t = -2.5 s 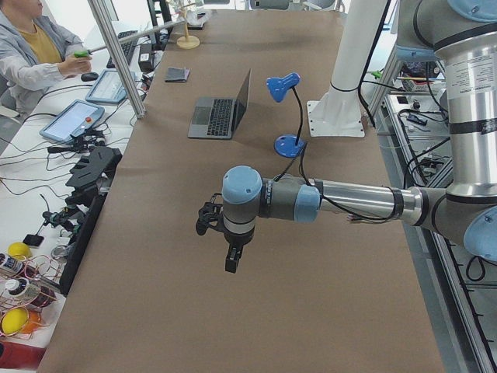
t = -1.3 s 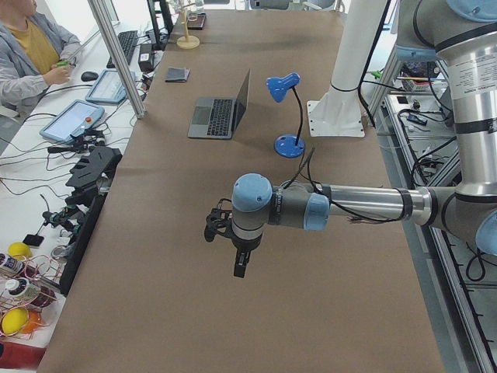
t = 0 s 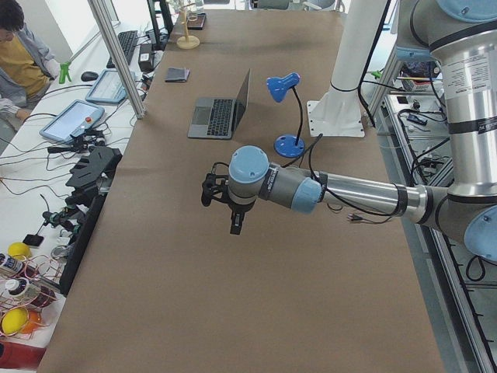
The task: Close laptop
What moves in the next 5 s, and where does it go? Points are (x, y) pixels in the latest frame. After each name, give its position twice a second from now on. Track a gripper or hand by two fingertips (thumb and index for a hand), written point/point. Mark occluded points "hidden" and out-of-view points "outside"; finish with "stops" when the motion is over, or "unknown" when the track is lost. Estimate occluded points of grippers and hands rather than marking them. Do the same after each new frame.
hand on the left: (30, 113)/(27, 119) (37, 98)/(36, 103) (44, 84)/(45, 89) stops
hand on the right: (57, 72)/(60, 75) (59, 68)/(63, 71) (61, 65)/(65, 67) (61, 65)/(65, 67) (60, 66)/(64, 68) (59, 67)/(63, 70) stops
robot's left gripper: (235, 228)/(239, 202) (239, 171)/(240, 150) (251, 124)/(251, 123) (263, 117)/(263, 117) (260, 109)/(260, 109) (256, 108)/(256, 108) (253, 105)/(253, 105) (243, 103)/(243, 103) (231, 100)/(231, 100) (220, 98)/(220, 98) (211, 99)/(211, 99)
robot's right gripper: (253, 9)/(251, 5) (256, 19)/(255, 17) (264, 39)/(264, 39) (272, 55)/(272, 55) (270, 64)/(270, 64) (260, 70)/(260, 70) (253, 73)/(253, 73) (251, 72)/(251, 72) (242, 71)/(242, 71) (226, 69)/(226, 69) (218, 74)/(218, 74)

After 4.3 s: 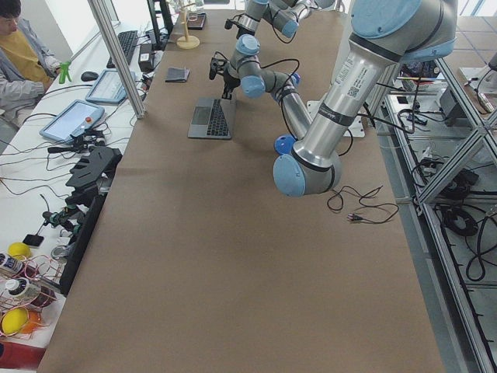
robot's left gripper: (224, 98)/(224, 98) (215, 98)/(215, 98) (205, 104)/(205, 104) (198, 110)/(198, 110) (195, 116)/(195, 116) (193, 122)/(193, 122) (192, 126)/(192, 126) (192, 120)/(192, 120) (192, 131)/(192, 131) (198, 180)/(200, 173) (207, 252)/(217, 227)
robot's right gripper: (232, 68)/(232, 68) (221, 73)/(221, 73) (211, 77)/(211, 77) (204, 81)/(204, 81) (201, 87)/(201, 87) (201, 93)/(201, 93) (202, 96)/(202, 96) (201, 84)/(201, 84) (211, 43)/(211, 43) (231, 21)/(231, 19) (244, 10)/(241, 5)

